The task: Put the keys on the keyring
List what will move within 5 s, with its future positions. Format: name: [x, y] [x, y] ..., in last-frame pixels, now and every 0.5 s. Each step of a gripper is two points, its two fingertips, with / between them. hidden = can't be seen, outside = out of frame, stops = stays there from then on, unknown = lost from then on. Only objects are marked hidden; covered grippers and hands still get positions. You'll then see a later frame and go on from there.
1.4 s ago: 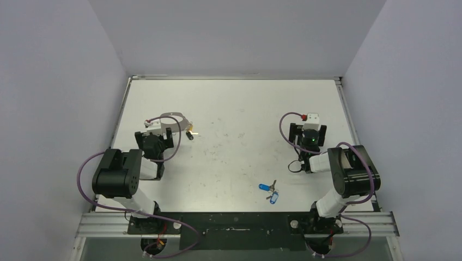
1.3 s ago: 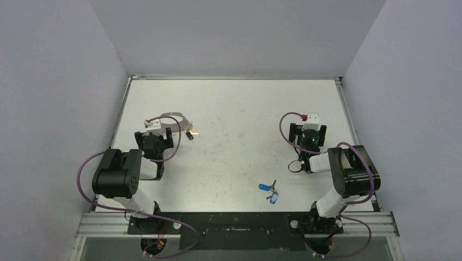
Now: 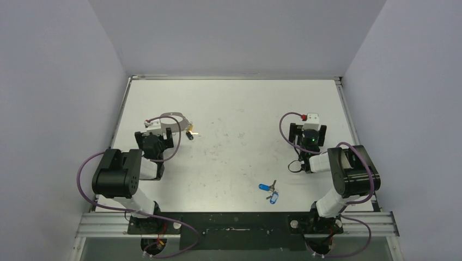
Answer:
robot's left gripper: [145, 137]/[166, 135] [145, 137]/[166, 135] [146, 139]/[166, 136] [146, 139]/[166, 136] [146, 139]/[166, 136] [146, 139]/[166, 136] [145, 139]/[166, 136] [129, 120]/[147, 107] [152, 130]/[165, 118] [176, 120]/[187, 113] [179, 117]/[192, 113]
robot's right gripper: [295, 131]/[317, 133] [295, 131]/[317, 133] [295, 131]/[317, 133] [295, 131]/[317, 133] [295, 131]/[317, 133] [295, 131]/[317, 133] [295, 131]/[316, 133] [299, 102]/[321, 107] [300, 129]/[313, 142] [273, 135]/[293, 139] [274, 138]/[296, 139]

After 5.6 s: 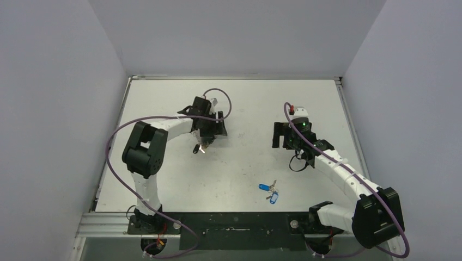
large metal keyring plate: [211, 134] [228, 145] [228, 145] [228, 147] [226, 158] [224, 166] [219, 169] stops
key with black tag: [197, 149] [201, 153] [201, 152] [202, 154] [207, 163] [210, 171] [205, 174] stops
key with yellow tag: [204, 146] [208, 154] [209, 154] [208, 156] [208, 166] [206, 173] [201, 175] stops
robot's left gripper: [214, 136]/[226, 135] [214, 142]/[230, 142] [193, 143]/[205, 138] [212, 138]/[221, 136] [218, 154]/[226, 154] [190, 156]/[210, 154] [184, 154]/[203, 151] [187, 161]/[204, 157] [191, 161]/[206, 156] stops
robot's right gripper: [273, 140]/[295, 140] [263, 145]/[284, 142] [247, 148]/[266, 144] [236, 141]/[252, 138] [230, 143]/[239, 141] [231, 159]/[240, 156] [229, 162]/[238, 159] [230, 166]/[242, 161] [234, 152]/[245, 151] [227, 153]/[232, 152] [229, 153]/[232, 153]

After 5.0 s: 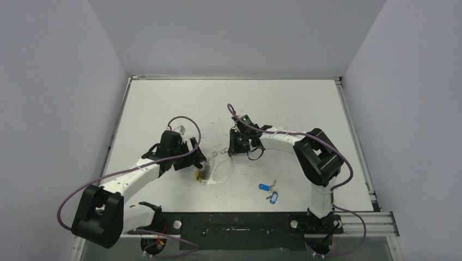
large metal keyring plate: [217, 170] [217, 170] [217, 170] [217, 170] [218, 168] [225, 159] [229, 154] [228, 158] [226, 163] stops
key with black tag: [203, 175] [203, 175] [203, 175] [203, 175] [203, 174] [205, 169] [214, 171] [220, 179] [217, 184] stops
key with yellow tag: [199, 176] [199, 176] [199, 176] [199, 176] [200, 176] [207, 174] [222, 172] [229, 176] [226, 182] stops
robot's left gripper: [190, 164]/[205, 159] [189, 165]/[205, 159] [189, 164]/[205, 159] [189, 164]/[204, 159] [187, 163]/[203, 158] [182, 150]/[198, 148] [185, 137]/[200, 148] [205, 146]/[209, 154] [218, 148]/[219, 156] [223, 155]/[223, 160] [223, 158]/[223, 160]
robot's right gripper: [229, 153]/[232, 153] [231, 149]/[237, 149] [228, 147]/[232, 146] [229, 152]/[233, 152] [230, 153]/[231, 153] [231, 143]/[232, 143] [230, 145]/[231, 144] [226, 153]/[226, 152] [226, 159]/[226, 158] stops

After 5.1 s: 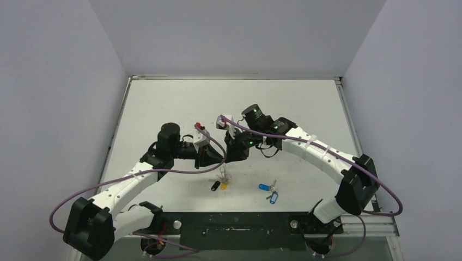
key with blue tag: [273, 198] [273, 198] [273, 198] [273, 198] [273, 198] [273, 198] [273, 198] [273, 198] [273, 197] [273, 189] [267, 169]
robot's left gripper: [224, 158]/[224, 160] [224, 157]/[224, 159] [219, 155]/[219, 156] [217, 153]/[217, 155] [216, 154]/[217, 155] stops
robot's right gripper: [224, 162]/[225, 160] [223, 163]/[225, 154] [240, 144]/[253, 134] [265, 170]/[283, 167] [282, 188]/[292, 188] [276, 188]/[283, 189] [276, 189]/[280, 190] [277, 190]/[279, 190] [277, 192]/[279, 192] [276, 180]/[277, 180] [265, 164]/[267, 163]

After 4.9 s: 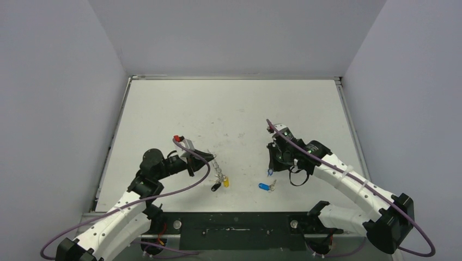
key with blue tag: [271, 171] [253, 167] [234, 165] [222, 162] [222, 160] stops
robot's right gripper: [270, 167]/[272, 167] [248, 153]/[249, 153] [226, 155]/[227, 154] [222, 158]/[223, 157] [220, 156]/[220, 155] stops

